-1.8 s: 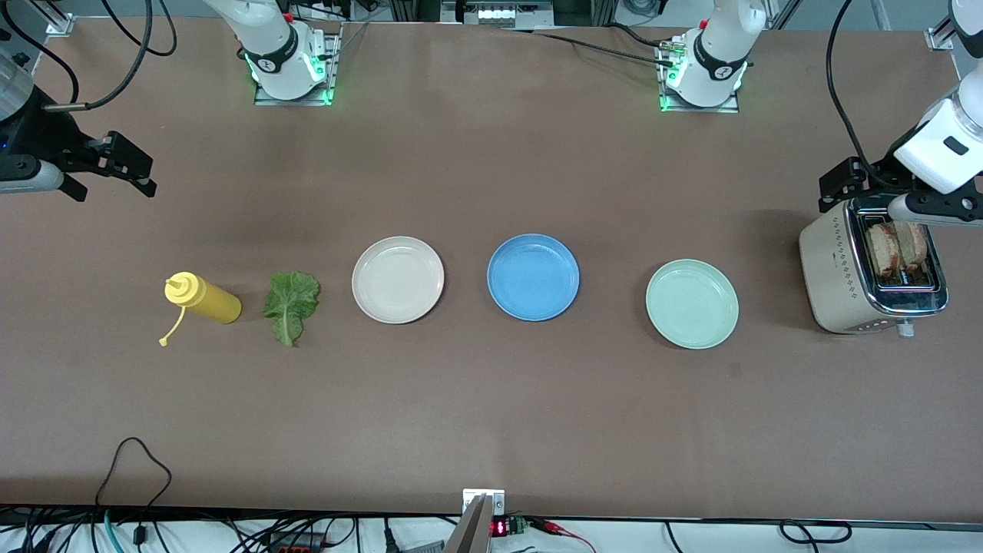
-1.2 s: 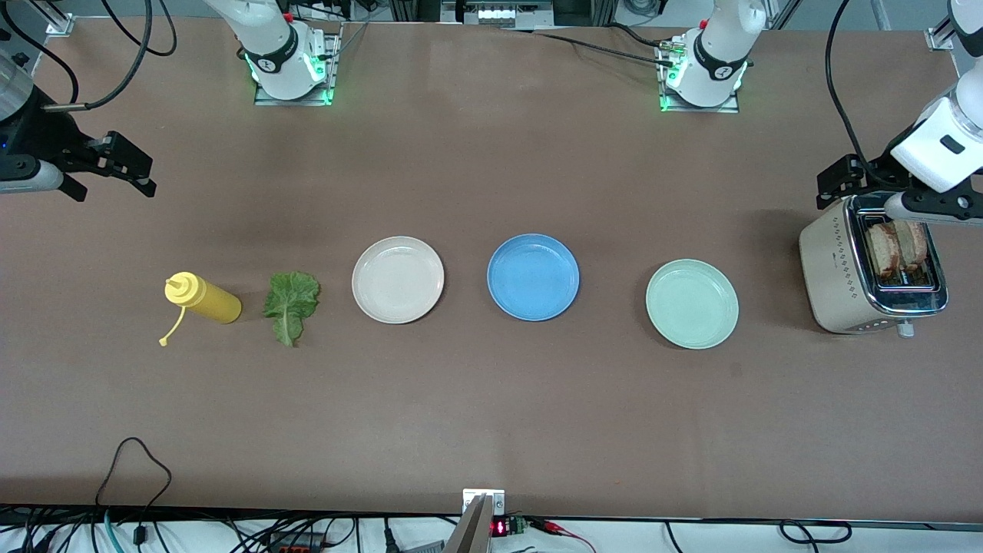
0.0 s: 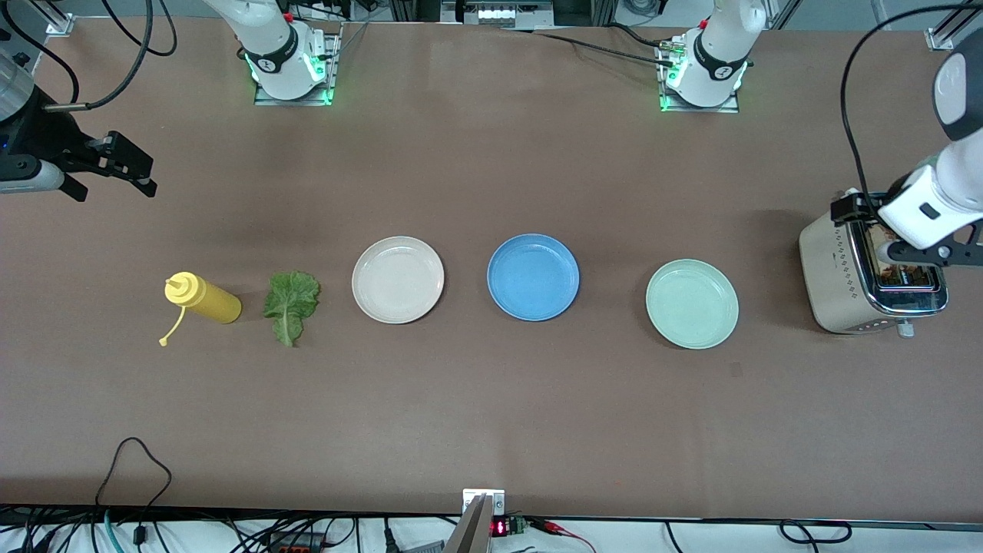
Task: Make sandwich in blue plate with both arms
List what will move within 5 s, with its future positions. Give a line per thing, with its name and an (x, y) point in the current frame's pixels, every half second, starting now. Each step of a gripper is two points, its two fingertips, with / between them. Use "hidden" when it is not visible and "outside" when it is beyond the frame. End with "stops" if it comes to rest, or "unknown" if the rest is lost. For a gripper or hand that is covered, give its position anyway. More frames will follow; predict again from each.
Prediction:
toast slice: (880, 253) (880, 253) (880, 253) (880, 253) (880, 253) (896, 237) (809, 230) (667, 243) (546, 261) (526, 264) (521, 266)
robot's left gripper: (840, 222)/(901, 225) (864, 250)/(918, 253) (864, 247)/(907, 251) (868, 248)/(906, 250) (882, 248)/(887, 248) (919, 225)/(924, 225) (854, 213)/(858, 214) (678, 235)/(681, 236) (560, 256)/(562, 257) (540, 259)/(541, 260) (535, 261)/(542, 266)
robot's right gripper: (86, 196)/(150, 192) (86, 196)/(150, 192) (87, 196)/(150, 192) (86, 196)/(150, 193) (86, 196)/(150, 193) (86, 196)/(150, 193) (86, 196)/(149, 193) (86, 196)/(149, 192) (86, 196)/(150, 192) (139, 235)/(194, 231) (222, 293)/(270, 286)

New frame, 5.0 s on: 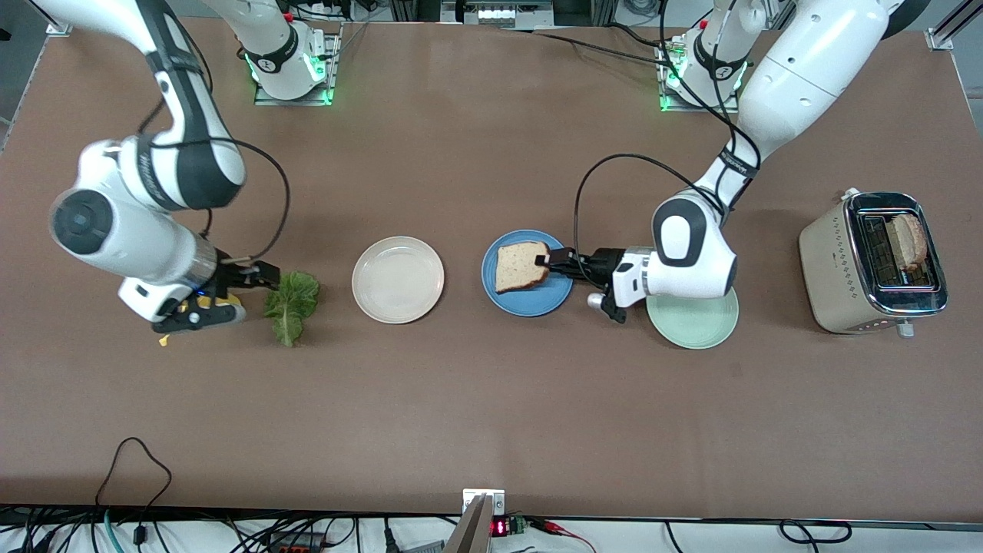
green lettuce leaf: (290, 304) (290, 304) (290, 304) (291, 304) (292, 304) (341, 268) (423, 266) (507, 267) (527, 273) stops
robot's left gripper: (536, 262)/(543, 267) (579, 268)/(599, 292) (619, 263)/(646, 294) (653, 262)/(689, 296) (678, 238)/(727, 267) (683, 238)/(736, 261) (731, 241)/(792, 256) (730, 233)/(793, 247) (765, 231)/(827, 237) (763, 220)/(824, 226) (762, 220)/(823, 226)
robot's right gripper: (225, 295)/(272, 287) (258, 320)/(299, 313) (261, 331)/(300, 323) (277, 331)/(288, 329) (281, 333)/(283, 333) (335, 298)/(337, 297) (433, 263)/(434, 261) (513, 278)/(514, 276) (529, 282)/(530, 281) (517, 297)/(534, 273) (407, 301)/(445, 266)

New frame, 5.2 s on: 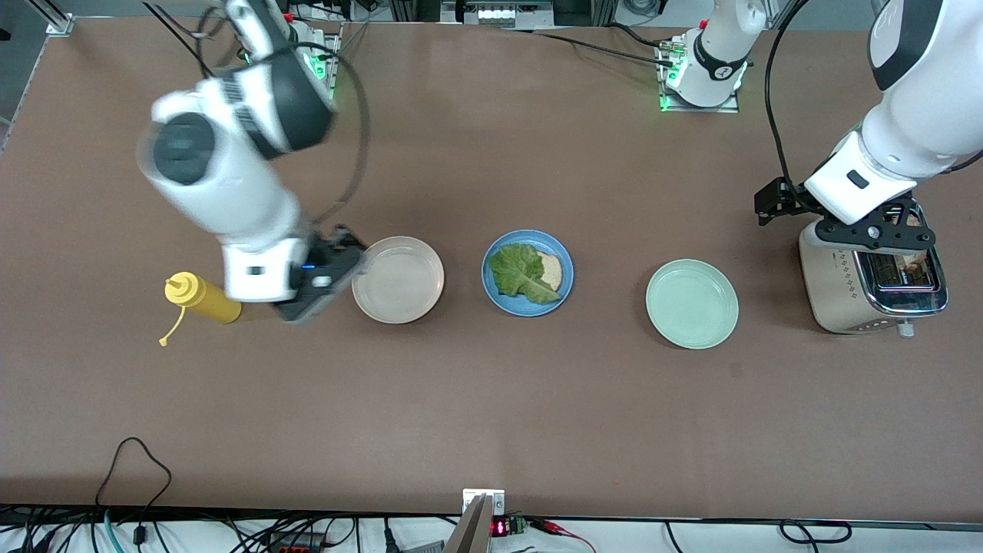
yellow mustard bottle: (204, 298) (204, 298) (204, 298) (204, 298) (205, 298) (206, 299) (207, 299) (214, 309) (226, 325) (278, 320) (338, 311)
robot's right gripper: (316, 310)/(359, 273) (198, 300)/(233, 250) (116, 288)/(136, 235) (141, 299)/(154, 253) (167, 308)/(183, 267) (185, 314)/(200, 274) (202, 321)/(216, 281) (219, 317)/(227, 293) (243, 342)/(249, 314) (303, 346)/(307, 319) (377, 340)/(381, 316)

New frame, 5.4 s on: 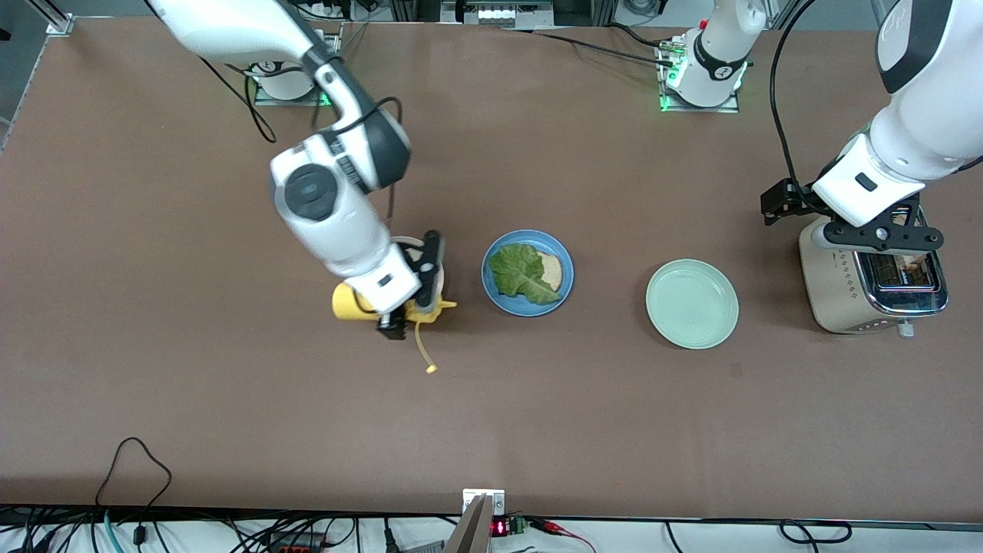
toast slice: (906, 247) (906, 247) (906, 247) (906, 247) (906, 247) (906, 247) (906, 247) (909, 246) (926, 237) (943, 228) (795, 224)
yellow mustard bottle: (384, 304) (420, 291) (440, 274) (432, 281) (407, 290) (355, 300) (293, 292) (243, 286) stops
robot's left gripper: (768, 220)/(829, 224) (768, 220)/(829, 224) (794, 223)/(855, 224) (866, 222)/(927, 222) (904, 239)/(961, 239) (899, 239)/(943, 240) (896, 236)/(926, 236) (902, 238)/(912, 238) (939, 225)/(946, 225) (958, 210)/(966, 210) (812, 211)/(817, 213)
robot's right gripper: (410, 324)/(414, 302) (435, 312)/(436, 295) (451, 297)/(450, 282) (451, 298)/(450, 284) (415, 318)/(417, 301) (351, 322)/(356, 301) (299, 311)/(303, 289) (264, 303)/(267, 282) (267, 299)/(269, 280) (267, 294)/(269, 276) (255, 303)/(261, 267)

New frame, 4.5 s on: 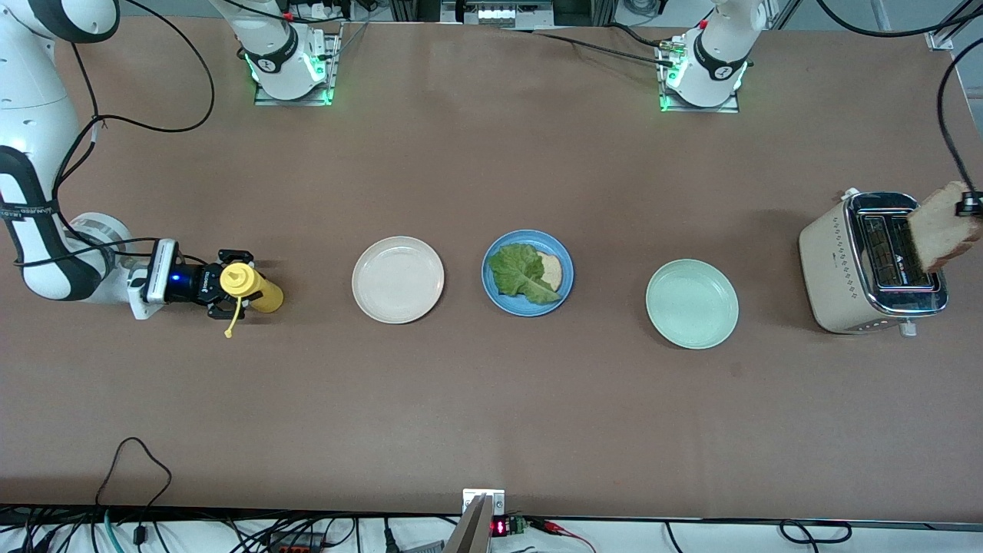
toast slice: (943, 227) (791, 224) (639, 229) (598, 238) (562, 248) (526, 257) stops
robot's left gripper: (956, 210)/(964, 210) (808, 210)/(813, 213) (662, 219)/(665, 221) (558, 257)/(560, 259) (541, 251)/(542, 253) (540, 251)/(542, 252) (542, 256)/(548, 264) (594, 256)/(611, 282) (671, 247)/(697, 279) (729, 228)/(775, 251) (802, 243)/(860, 252)
robot's right gripper: (267, 294)/(269, 276) (254, 303)/(260, 267) (225, 301)/(232, 261) (175, 302)/(181, 258) (123, 287)/(140, 237) (115, 252)/(159, 213) (147, 222)/(206, 206) (112, 210)/(174, 211) (93, 186)/(157, 192) (86, 188)/(148, 192) (74, 179)/(138, 183)

